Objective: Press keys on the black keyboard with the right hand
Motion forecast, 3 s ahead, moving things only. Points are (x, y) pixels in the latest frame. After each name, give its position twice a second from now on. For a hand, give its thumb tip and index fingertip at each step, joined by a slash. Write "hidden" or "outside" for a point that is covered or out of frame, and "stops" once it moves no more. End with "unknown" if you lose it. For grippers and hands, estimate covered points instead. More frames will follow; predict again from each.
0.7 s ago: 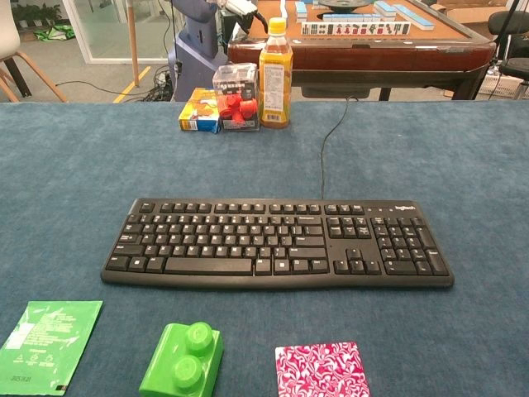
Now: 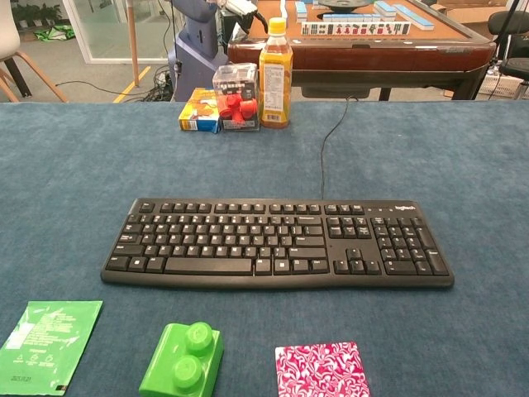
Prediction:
white five-fingered robot hand: outside (490, 156)/(461, 160) (386, 175)/(368, 186) (343, 198)/(329, 210) (327, 214)/(314, 225) (326, 219)/(312, 231) (374, 179)/(353, 187)

